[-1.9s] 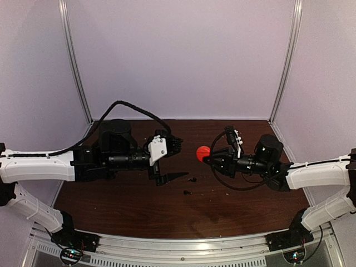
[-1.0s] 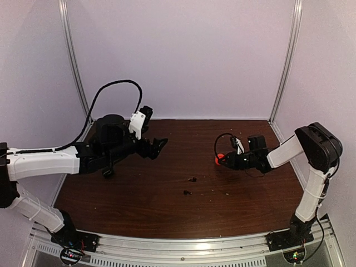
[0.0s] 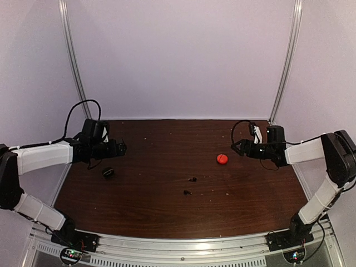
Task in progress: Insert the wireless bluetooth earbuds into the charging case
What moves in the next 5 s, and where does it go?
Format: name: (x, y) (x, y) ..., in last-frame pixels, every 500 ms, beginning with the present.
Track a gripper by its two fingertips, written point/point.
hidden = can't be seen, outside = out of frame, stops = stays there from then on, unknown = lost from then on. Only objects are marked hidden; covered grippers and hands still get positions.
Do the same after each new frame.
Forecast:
black charging case: (108, 173) (108, 173) (110, 173) (117, 172) (124, 176) (124, 176) (131, 176) (139, 175) (142, 175) (142, 179) (141, 186)
robot's left gripper: (107, 151)/(126, 147) (97, 169)/(116, 163) (101, 173)/(116, 169) (116, 167)/(124, 166) (138, 169)/(150, 173) (117, 164)/(131, 164) (119, 176)/(132, 174) (138, 171)/(150, 170) (144, 158)/(154, 160) (144, 169)/(151, 171) (137, 180)/(143, 181)
robot's right gripper: (232, 146)/(242, 149) (249, 126)/(264, 129) (248, 130)/(262, 133) (246, 130)/(259, 133) (244, 132)/(256, 134) (241, 134)/(251, 136) stops

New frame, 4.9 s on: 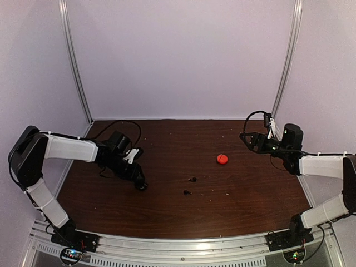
black charging case: (141, 186) (141, 186) (141, 186) (141, 186) (142, 188) (143, 191) (144, 192) (145, 193) (157, 177) (178, 163) (190, 159)
robot's left gripper: (138, 178)/(144, 179) (133, 174)/(146, 180) (131, 165)/(140, 182) (139, 177)/(142, 193) (143, 183)/(145, 195) (143, 185)/(146, 197) (143, 189)/(144, 199) (145, 193)/(145, 202) (154, 172)/(155, 183) (184, 149)/(186, 161) (188, 151)/(190, 164)
robot's right gripper: (240, 135)/(251, 136) (240, 136)/(250, 136) (239, 135)/(249, 136) (240, 134)/(249, 135) (239, 134)/(248, 135) (239, 134)/(248, 135) (239, 135)/(248, 136) (240, 136)/(248, 136) (232, 141)/(239, 142) (207, 156)/(211, 155) (196, 157)/(199, 157)

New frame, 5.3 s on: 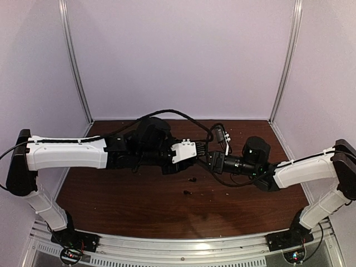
black charging case: (191, 159) (192, 159) (193, 157) (198, 153) (201, 156) (201, 160) stops
robot's left gripper: (190, 151)/(191, 164) (190, 150)/(192, 163) (190, 146)/(193, 165) (173, 140)/(183, 168) (187, 147)/(189, 162) (194, 156)/(195, 166) stops
robot's right gripper: (192, 158)/(195, 157) (190, 159)/(192, 159) (190, 159)/(191, 159) (198, 153)/(198, 150) (203, 160)/(203, 156) (200, 167)/(200, 162) (199, 168)/(199, 162) (199, 170)/(199, 161) (199, 171)/(200, 162) (199, 168)/(199, 162) (199, 168)/(199, 163)

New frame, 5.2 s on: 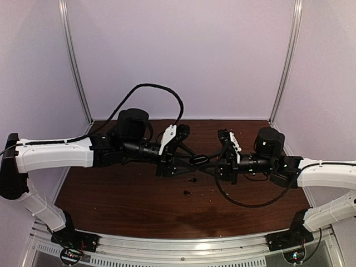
black charging case: (199, 161) (199, 161) (199, 161) (200, 160) (201, 158) (204, 158) (207, 158) (210, 158) (205, 160) stops
robot's left gripper: (195, 156)/(195, 169) (191, 145)/(193, 156) (193, 153)/(193, 167) (195, 154)/(197, 165) (193, 152)/(194, 161) (189, 143)/(191, 151) (166, 130)/(176, 144) (179, 145)/(184, 167) (195, 143)/(198, 163) (198, 150)/(200, 161) (198, 150)/(199, 160)
robot's right gripper: (199, 169)/(199, 163) (199, 170)/(199, 165) (199, 168)/(200, 163) (199, 169)/(200, 163) (199, 167)/(200, 162) (199, 170)/(200, 164) (206, 165)/(207, 160) (210, 163)/(210, 159) (204, 167)/(204, 163) stops

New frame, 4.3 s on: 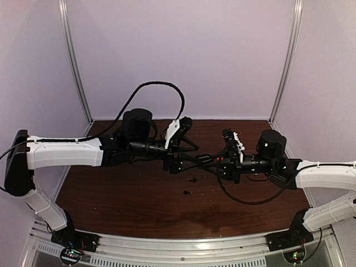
black charging case: (204, 160) (204, 159) (203, 159) (204, 159) (208, 157) (217, 155) (226, 155) (231, 156) stops
robot's left gripper: (198, 148)/(201, 162) (198, 151)/(200, 160) (195, 142)/(197, 151) (191, 138)/(195, 151) (174, 135)/(180, 146) (178, 180)/(184, 185) (182, 194)/(186, 197) (185, 184)/(189, 186) (184, 176)/(188, 178) (175, 181)/(179, 187) (178, 183)/(182, 192)
robot's right gripper: (203, 168)/(203, 163) (203, 166)/(203, 162) (202, 169)/(202, 165) (202, 170)/(202, 165) (210, 162)/(210, 158) (220, 161)/(221, 157) (224, 165)/(224, 160) (231, 166)/(231, 160) stops

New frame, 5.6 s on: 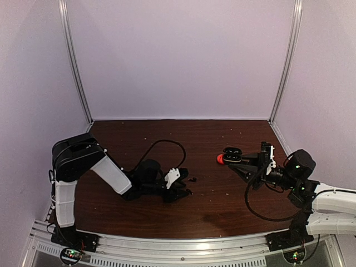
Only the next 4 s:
black charging case: (232, 156) (232, 155) (228, 157) (219, 162) (210, 166) (206, 168) (202, 170) stops
black earbud: (189, 191) (188, 190) (186, 180) hidden hidden hidden hidden hidden hidden
robot's left gripper: (186, 186)/(188, 194) (188, 188)/(189, 191) (183, 178)/(184, 182) (173, 150)/(174, 154) (183, 159)/(184, 164) (189, 163)/(189, 168) (191, 163)/(191, 168) (192, 164)/(192, 168) (195, 166)/(194, 171)
robot's right gripper: (229, 165)/(231, 159) (230, 164)/(231, 158) (226, 167)/(227, 161) (219, 172)/(220, 167) (210, 177)/(210, 172) (205, 180)/(205, 175) (203, 179)/(203, 175) stops

